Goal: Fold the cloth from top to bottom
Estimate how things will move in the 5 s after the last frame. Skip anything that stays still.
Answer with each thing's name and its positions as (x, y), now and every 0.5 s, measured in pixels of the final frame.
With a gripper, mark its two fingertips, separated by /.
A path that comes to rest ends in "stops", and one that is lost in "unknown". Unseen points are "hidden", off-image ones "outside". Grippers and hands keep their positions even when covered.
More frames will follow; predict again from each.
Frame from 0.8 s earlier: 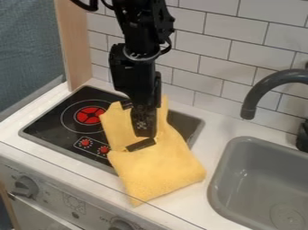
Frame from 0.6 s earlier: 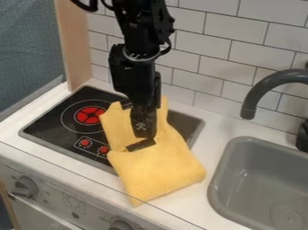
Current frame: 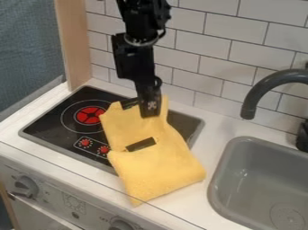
yellow cloth: (150, 151) (150, 151) (150, 151) (150, 151) (150, 151) (149, 149) (149, 147) (135, 135) (125, 120) (133, 128) (141, 137)
black gripper: (151, 117)/(141, 103) (144, 96)/(129, 77) (142, 100)/(125, 85) (140, 104)/(122, 92) (141, 110)/(125, 101) (138, 110)/(127, 104) (138, 109)/(129, 104) (114, 100)/(106, 96) (108, 80)/(100, 75) (137, 99)/(127, 93) (166, 118)/(154, 111)

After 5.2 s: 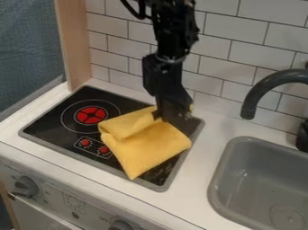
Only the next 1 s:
black gripper: (177, 126)/(165, 118) (179, 136)/(163, 123) (180, 147)/(162, 127)

